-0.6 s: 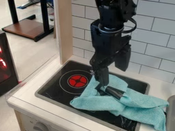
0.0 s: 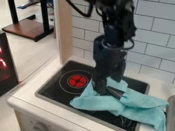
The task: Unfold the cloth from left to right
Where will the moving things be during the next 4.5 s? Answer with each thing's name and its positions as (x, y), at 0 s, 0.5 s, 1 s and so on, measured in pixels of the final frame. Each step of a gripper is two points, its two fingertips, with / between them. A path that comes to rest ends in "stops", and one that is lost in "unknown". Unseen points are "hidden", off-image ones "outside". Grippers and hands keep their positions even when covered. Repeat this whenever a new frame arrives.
light blue cloth with black tape: (120, 100) (120, 100) (120, 100) (120, 99) (121, 97) (124, 92) (125, 92) (123, 94) stops
black robot gripper: (102, 94)/(118, 81) (107, 98)/(119, 88) (112, 101)/(121, 94) (116, 92)/(121, 89) (120, 79)/(124, 78) (135, 68)/(139, 66) (139, 71)/(142, 69) (135, 77)/(138, 75) (133, 82)/(140, 79) (136, 72)/(146, 61)

